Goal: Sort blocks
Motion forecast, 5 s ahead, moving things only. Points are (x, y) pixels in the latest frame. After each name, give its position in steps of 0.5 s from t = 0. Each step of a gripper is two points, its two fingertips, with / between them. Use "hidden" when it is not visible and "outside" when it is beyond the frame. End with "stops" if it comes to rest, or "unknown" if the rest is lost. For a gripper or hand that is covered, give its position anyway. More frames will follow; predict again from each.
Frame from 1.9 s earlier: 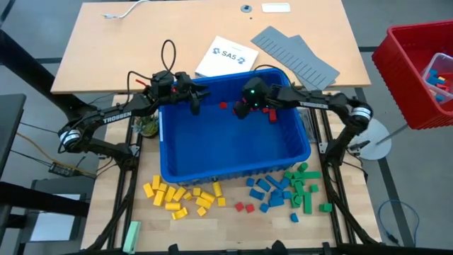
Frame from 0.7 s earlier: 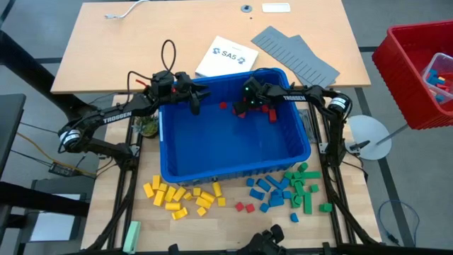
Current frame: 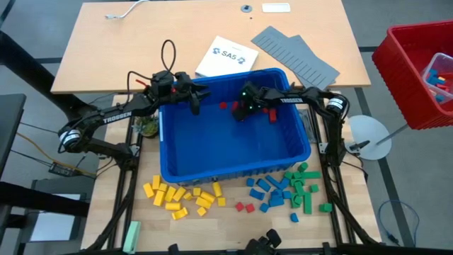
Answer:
small red block: (237, 110) hidden hidden hidden (244, 115) (249, 161) (250, 193) hidden hidden (249, 201) (249, 201)
robot's right gripper: (239, 112)/(245, 109) (236, 111)/(241, 107) (238, 111)/(240, 108) (237, 110)/(239, 106) (241, 110)/(243, 104) (252, 167)/(250, 160) (249, 205)/(247, 199) (249, 204)/(247, 198) (246, 205)/(243, 197) (250, 205)/(245, 192) (249, 136)/(253, 124)

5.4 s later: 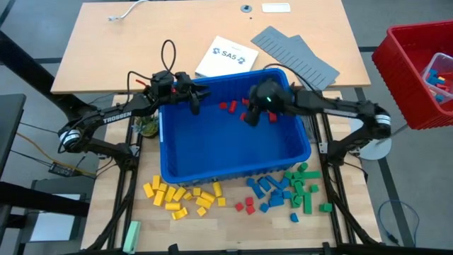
small red block: (243, 116) (243, 116) (243, 116) (243, 116) (243, 114) (242, 113) (239, 122) (245, 174) (248, 207) hidden hidden
robot's right gripper: (244, 103)/(249, 95) (240, 113)/(245, 105) (242, 118)/(247, 110) (242, 121)/(245, 114) (242, 115)/(242, 114) (242, 110)/(242, 110) (241, 118)/(241, 118) (248, 168)/(248, 168) (249, 207)/(249, 207) (247, 200)/(247, 200) (255, 197)/(255, 192)

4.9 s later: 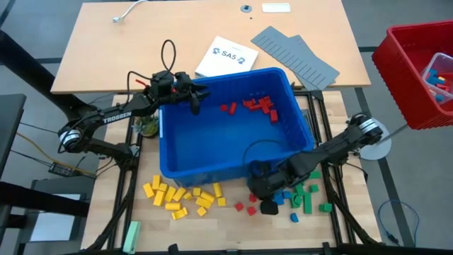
robot's right gripper: (254, 197)/(254, 192) (254, 196)/(253, 191) (257, 218)/(256, 213) (240, 189)/(239, 183) (224, 131)/(226, 118) (236, 91)/(245, 81) (242, 105)/(248, 96) (252, 111)/(254, 101) (257, 116)/(257, 108) (256, 117)/(257, 109) (256, 113)/(256, 111)

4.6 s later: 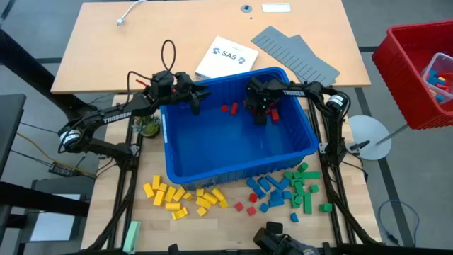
long red block: (256, 109) hidden (253, 128) (258, 179) hidden hidden hidden (248, 204) stops
robot's right gripper: (256, 116)/(256, 110) (254, 111)/(255, 109) (252, 126)/(252, 124) (257, 192)/(257, 189) (253, 209)/(252, 206) (248, 205)/(249, 202) (248, 207)/(249, 199) (254, 207)/(253, 199) (241, 123)/(245, 115) (244, 92)/(252, 85) (241, 98)/(247, 94)

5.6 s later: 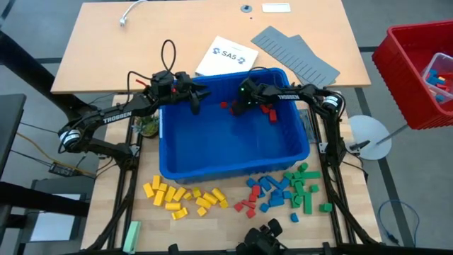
long red block: (234, 107) (233, 104) (233, 102) (233, 99) (230, 103) (226, 109) (227, 113) (240, 170) (241, 179) (242, 189) (243, 192)
robot's right gripper: (240, 104)/(246, 101) (244, 102)/(246, 101) (239, 102)/(239, 102) (234, 99)/(234, 99) (228, 109)/(229, 108) (227, 113)/(227, 113) (227, 118)/(227, 117) (243, 174)/(243, 173) (244, 209)/(244, 209) (243, 200)/(244, 198) (244, 202)/(247, 195)

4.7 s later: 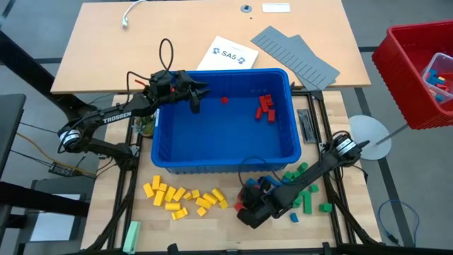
red arch block: (258, 113) (258, 113) (258, 113) (258, 113) (258, 113) hidden hidden hidden (248, 108) (244, 132) (253, 182)
robot's right gripper: (242, 199)/(244, 196) (247, 197)/(248, 188) (256, 120)/(260, 113) (248, 94)/(256, 87) (246, 103)/(253, 99) (253, 117)/(260, 112) (254, 117)/(261, 114) (252, 113)/(256, 111) (247, 110)/(250, 107) (244, 136)/(246, 130) (259, 196)/(260, 190)

